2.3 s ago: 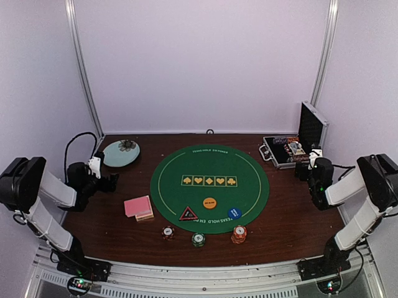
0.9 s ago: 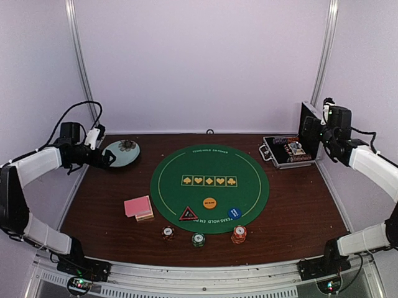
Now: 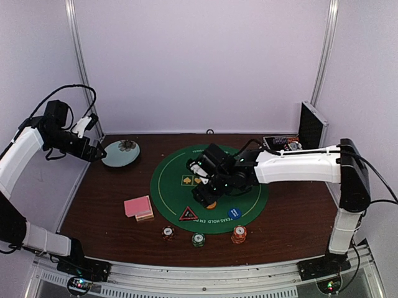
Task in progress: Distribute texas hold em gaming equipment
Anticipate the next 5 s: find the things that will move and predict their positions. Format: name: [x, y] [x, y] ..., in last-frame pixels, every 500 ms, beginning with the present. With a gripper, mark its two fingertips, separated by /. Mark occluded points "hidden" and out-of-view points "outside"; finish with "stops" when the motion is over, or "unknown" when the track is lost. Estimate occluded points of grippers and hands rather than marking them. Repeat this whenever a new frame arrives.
red and black triangular marker: [188, 214] [188, 214] [188, 215] [181, 213] [174, 203] [170, 192] [168, 186] stops
robot's right gripper: [196, 198]/[210, 187] [190, 216]/[203, 203] [188, 222]/[198, 211] [184, 219]/[192, 211] [177, 208]/[183, 202] [176, 195]/[182, 190] [168, 188]/[175, 182] [180, 184]/[194, 174] [205, 206]/[219, 196] [206, 208]/[218, 201] [207, 206]/[217, 201]

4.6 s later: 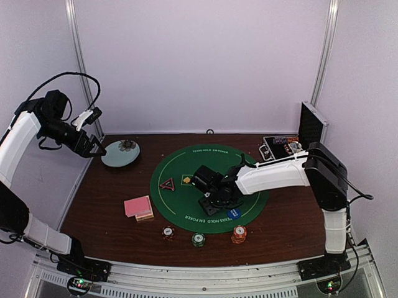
robot's right gripper: [206, 208]/[218, 201] [207, 206]/[217, 200] [208, 191]/[217, 188] [211, 174]/[219, 171] [211, 162]/[219, 161] [208, 159]/[216, 158] [205, 158]/[217, 157] [213, 179]/[228, 174] [222, 204]/[231, 199] [226, 210]/[233, 206] [230, 212]/[240, 205]

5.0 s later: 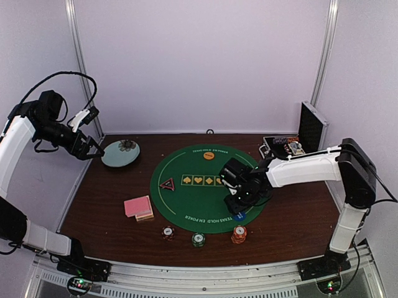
red poker chip: [239, 231] [239, 231] [239, 231] [239, 231] hidden hidden hidden hidden [224, 173] [222, 162] [220, 161]
robot's right gripper: [229, 211]/[241, 204] [232, 202]/[251, 189] [227, 227]/[246, 212] [228, 232]/[244, 220] [231, 235]/[245, 224] [233, 233]/[243, 226] [235, 232]/[243, 226] [231, 225]/[240, 219] [216, 174]/[226, 170] [215, 159]/[223, 156] [216, 159]/[224, 157]

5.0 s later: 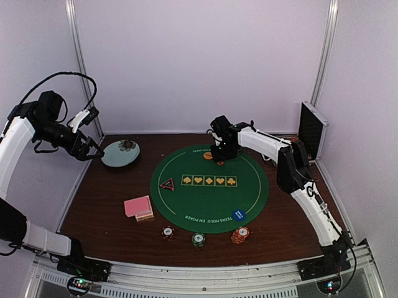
red poker chip: [243, 232] [243, 232] [243, 232] [243, 232] [243, 232] [243, 232] [243, 232] [243, 232] hidden hidden [193, 211]
red poker chip: [239, 234] [239, 234] [239, 234] [239, 234] [239, 234] [239, 234] [239, 234] [239, 234] [239, 234] hidden [225, 230]
robot's right gripper: [216, 159]/[224, 157] [214, 157]/[224, 156] [212, 153]/[225, 151] [215, 163]/[235, 157] [226, 217]/[248, 204] [231, 234]/[252, 223] [232, 233]/[248, 226] [233, 235]/[247, 228] [235, 235]/[245, 230] [234, 231]/[243, 225] [205, 216]/[215, 210]

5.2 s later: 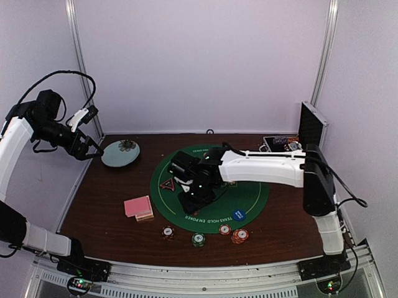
red poker chip: [193, 211] [173, 203] [173, 199] stops
red poker chip: [225, 230] [225, 230] [225, 230] [225, 230] [225, 230] [225, 230] [225, 230] [225, 231] [226, 237] [227, 242] [227, 242]
robot's right gripper: [187, 212]/[196, 207] [170, 202]/[179, 197] [166, 199]/[176, 195] [171, 193]/[184, 188] [206, 209]/[217, 204] [217, 221]/[227, 216] [213, 224]/[223, 220] [214, 225]/[223, 222] [212, 238]/[220, 233] [211, 229]/[222, 223] [231, 233]/[249, 224]

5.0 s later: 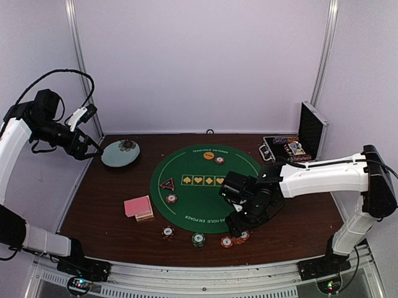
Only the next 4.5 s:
red poker chip: [243, 235] [243, 235] [243, 235] [243, 235] [241, 234] [241, 224] [245, 210] [249, 206] stops
robot's right gripper: [232, 234]/[250, 225] [229, 239]/[249, 230] [231, 238]/[247, 231] [233, 238]/[246, 233] [235, 237]/[245, 233] [232, 229]/[243, 225] [240, 208]/[249, 205] [243, 208]/[252, 205] [241, 208]/[254, 204] [233, 190]/[250, 183]

